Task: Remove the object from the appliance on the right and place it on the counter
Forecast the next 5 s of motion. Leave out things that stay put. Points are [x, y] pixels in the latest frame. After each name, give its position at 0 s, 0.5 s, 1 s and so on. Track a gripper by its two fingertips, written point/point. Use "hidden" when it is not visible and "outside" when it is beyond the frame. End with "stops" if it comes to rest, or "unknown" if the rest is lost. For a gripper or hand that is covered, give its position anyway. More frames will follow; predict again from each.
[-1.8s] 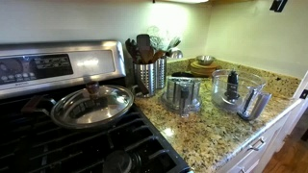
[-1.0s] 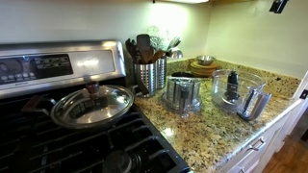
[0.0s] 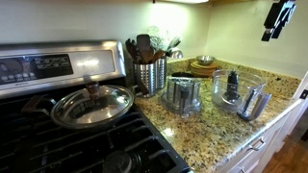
gripper: [273, 38]/[265, 41] [270, 50]/[262, 54] [268, 52]/[260, 56] [260, 55]/[251, 60] [251, 60]/[242, 65] [244, 67]/[235, 72] [240, 73]/[230, 78] [237, 76]/[228, 81] [234, 78]/[228, 81] [233, 77]/[228, 79] [238, 76]/[231, 80]

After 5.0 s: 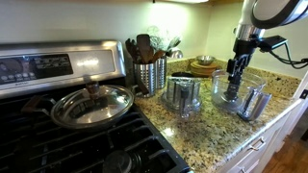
black food processor blade: [233, 86] [233, 87] [233, 87] [233, 87] [233, 87] [233, 87] [233, 86] [237, 78] [241, 68] [238, 62] [232, 56]
gripper: [238, 76]/[231, 80] [244, 75]/[234, 81] [243, 75]/[233, 81] [243, 76]/[232, 81] [242, 78]/[231, 81] [241, 79]/[231, 81] [238, 79]/[232, 80] [242, 73]/[236, 75] [248, 60]/[241, 61] [246, 48]/[240, 49] [240, 41]/[234, 43]

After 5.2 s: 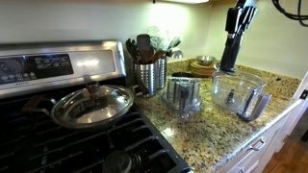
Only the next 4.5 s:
black food processor blade: [229, 55] [223, 71] [217, 89] [212, 101] [211, 107] [211, 110] stops
gripper: [234, 43]/[229, 45] [228, 58]/[222, 61] [221, 77]/[214, 80] [216, 89]/[209, 92] [215, 96]/[209, 100] [215, 99]/[208, 102] [217, 95]/[205, 101] [218, 83]/[204, 89] [226, 68]/[211, 73] [228, 65]/[213, 70]

